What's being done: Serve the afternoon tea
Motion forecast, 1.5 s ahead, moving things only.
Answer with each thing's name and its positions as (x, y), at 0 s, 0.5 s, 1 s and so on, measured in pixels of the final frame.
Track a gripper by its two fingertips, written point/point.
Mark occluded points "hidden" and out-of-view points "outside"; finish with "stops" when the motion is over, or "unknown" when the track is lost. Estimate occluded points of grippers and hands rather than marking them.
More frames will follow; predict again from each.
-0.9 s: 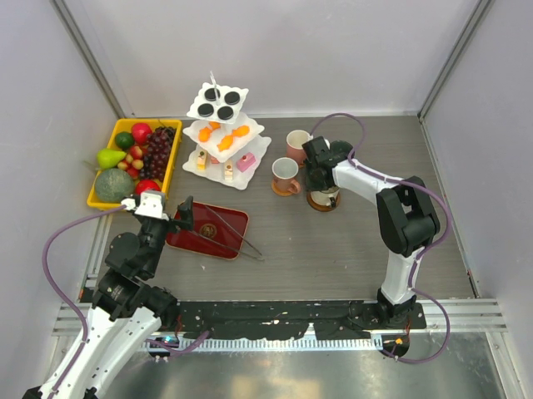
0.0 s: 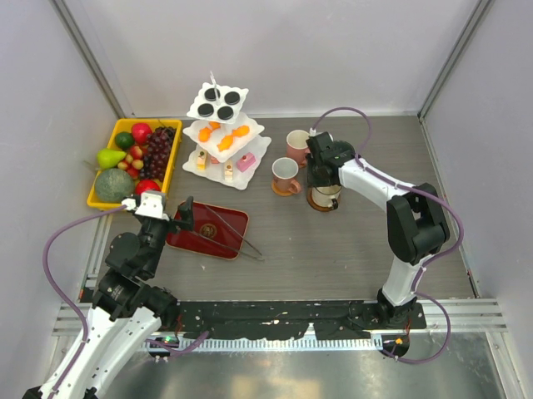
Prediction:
robot's left gripper: (157, 189)/(192, 196) (157, 189)/(192, 196) (153, 190)/(188, 196) (124, 209)/(160, 206)
robot's right gripper: (311, 184)/(316, 184) (307, 184)/(319, 183) (338, 154)/(372, 155) (405, 190)/(442, 199)

